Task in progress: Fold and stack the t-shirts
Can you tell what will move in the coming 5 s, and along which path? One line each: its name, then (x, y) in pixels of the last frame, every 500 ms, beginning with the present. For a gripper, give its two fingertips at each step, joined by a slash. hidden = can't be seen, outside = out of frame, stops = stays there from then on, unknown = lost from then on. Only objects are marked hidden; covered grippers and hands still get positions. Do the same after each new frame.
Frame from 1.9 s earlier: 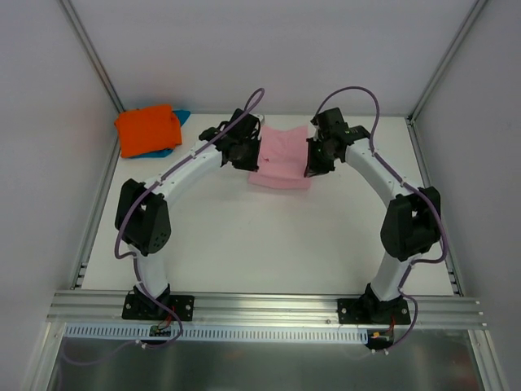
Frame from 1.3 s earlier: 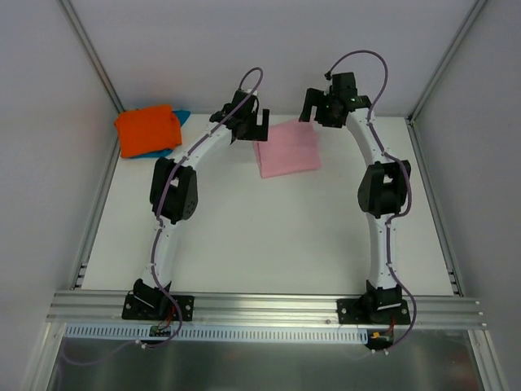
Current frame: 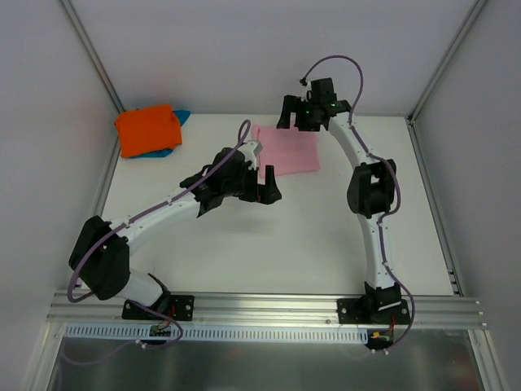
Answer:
pink t-shirt: (287, 150) (286, 156) (283, 189) (277, 224) (283, 229) (284, 230) stops
robot's left gripper: (256, 190)/(280, 195) (248, 192)/(272, 198) (236, 194)/(261, 201) (219, 209)/(244, 215) (220, 221)/(245, 226) (223, 235)/(246, 240) (223, 235)/(244, 238) (218, 240)/(240, 242) (217, 242)/(239, 244) stops
robot's right gripper: (279, 128)/(300, 130) (276, 149)/(294, 156) (264, 195)/(284, 201) (264, 228)/(287, 231) (266, 205)/(292, 206) (276, 230)/(301, 230) (272, 224)/(298, 221) (266, 228)/(291, 224) (262, 237)/(287, 233) (264, 238)/(289, 233) (278, 243)/(303, 238)

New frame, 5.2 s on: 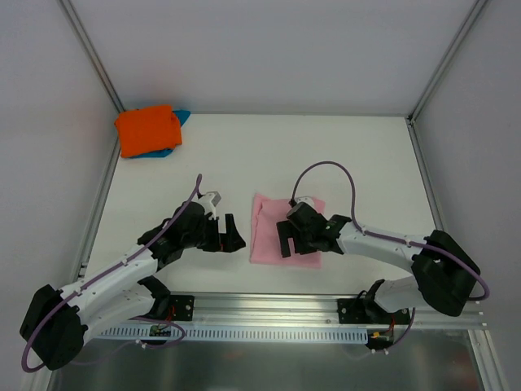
pink t-shirt: (287, 232) (286, 228) (289, 227) (294, 225) (296, 225) (294, 227) (292, 229) (294, 230) (295, 231) stops
robot's left gripper: (222, 241)/(245, 243) (222, 238)/(244, 240) (221, 239)/(245, 242) (233, 237)/(255, 237) (229, 230)/(251, 231) (213, 227)/(238, 228) (210, 228)/(235, 229) (228, 241)/(250, 239) (253, 230)/(270, 224) (261, 228)/(274, 220) (270, 231)/(271, 231)
robot's right gripper: (283, 251)/(309, 246) (281, 246)/(307, 244) (286, 239)/(313, 238) (292, 238)/(320, 236) (264, 244)/(291, 237) (258, 249)/(284, 241) (268, 246)/(269, 246) (270, 248)/(272, 248) (276, 251)/(277, 250) stops

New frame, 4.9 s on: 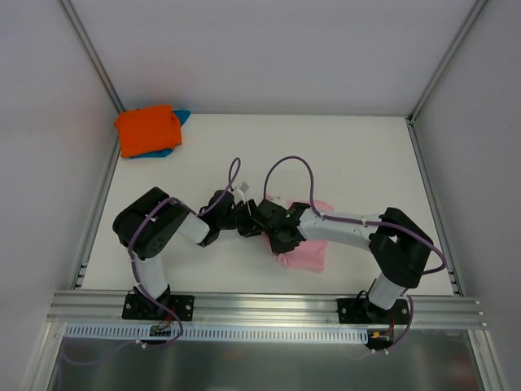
pink t-shirt: (299, 233) (300, 235) (301, 235) (301, 236) (301, 237) (301, 237) (301, 238) (296, 237) (282, 231) (263, 209) (243, 185)
robot's left gripper: (270, 230)/(274, 227) (271, 231)/(272, 230) (271, 228)/(283, 223) (273, 227)/(284, 221) (272, 229)/(282, 224) (273, 233)/(283, 228) (279, 232)/(287, 227) (280, 233)/(280, 233) (267, 229)/(268, 229) (244, 200)/(245, 200) (227, 181)/(228, 181)
robot's right gripper: (279, 251)/(280, 251) (279, 252)/(280, 252) (280, 253)/(281, 253) (280, 253)/(281, 252) (280, 253)/(281, 253) (280, 251)/(281, 250) (280, 251)/(281, 251) (271, 254)/(289, 249) (287, 244)/(316, 238) (308, 247)/(337, 244) (312, 249)/(341, 245)

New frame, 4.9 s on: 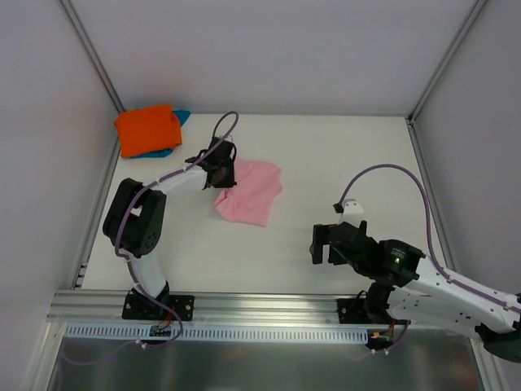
pink t-shirt: (249, 191) (228, 166) (210, 148) (193, 138) (178, 125) (168, 117) (166, 116) (165, 116) stops
robot's left gripper: (231, 184)/(232, 184) (211, 156)/(212, 156) (192, 139)/(193, 139) (174, 128)/(175, 127) (164, 110)/(165, 110) (150, 110)/(151, 110) (149, 111)/(150, 111) (148, 108)/(149, 108) (148, 110)/(149, 109) (149, 105)/(150, 105) (149, 104)/(151, 103)
robot's right gripper: (312, 248)/(341, 244) (315, 251)/(344, 247) (315, 254)/(344, 250) (313, 258)/(342, 253) (312, 259)/(341, 255) stops

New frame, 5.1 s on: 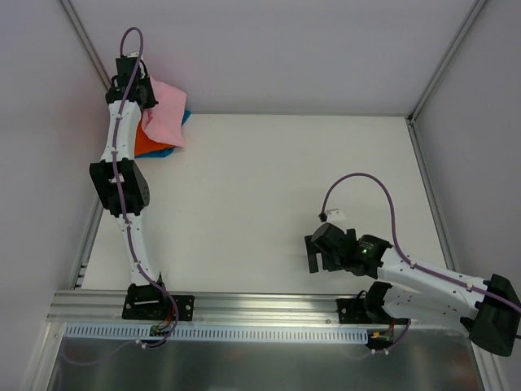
pink t-shirt: (163, 112) (160, 113) (156, 116) (157, 123) (153, 124) (149, 125) stops
robot's left gripper: (149, 103)/(150, 103) (143, 105)/(145, 105) (136, 109)/(137, 109) (133, 118)/(135, 118) (113, 120)/(139, 117) (121, 112)/(149, 110) (199, 128)/(229, 134) (176, 186)/(205, 192) (174, 189)/(204, 195) (165, 180)/(197, 185) (164, 174)/(196, 180)
robot's right gripper: (312, 262)/(340, 257) (312, 263)/(340, 258) (312, 265)/(340, 259) (310, 268)/(337, 262) (308, 271)/(335, 264) (302, 269)/(329, 263) (307, 255)/(334, 250) (326, 250)/(354, 246) (337, 209)/(370, 199) (355, 204)/(391, 197) (353, 204)/(389, 197)

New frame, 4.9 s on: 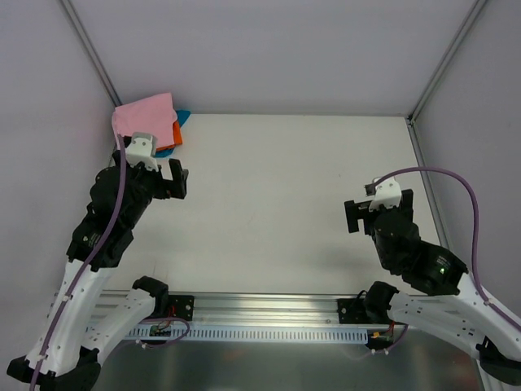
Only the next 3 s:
robot's left gripper: (152, 164)/(187, 170) (176, 181)/(206, 188) (173, 176)/(204, 183) stops
robot's right gripper: (354, 204)/(390, 197) (353, 204)/(388, 197) (350, 203)/(384, 197) (342, 190)/(374, 187) stops

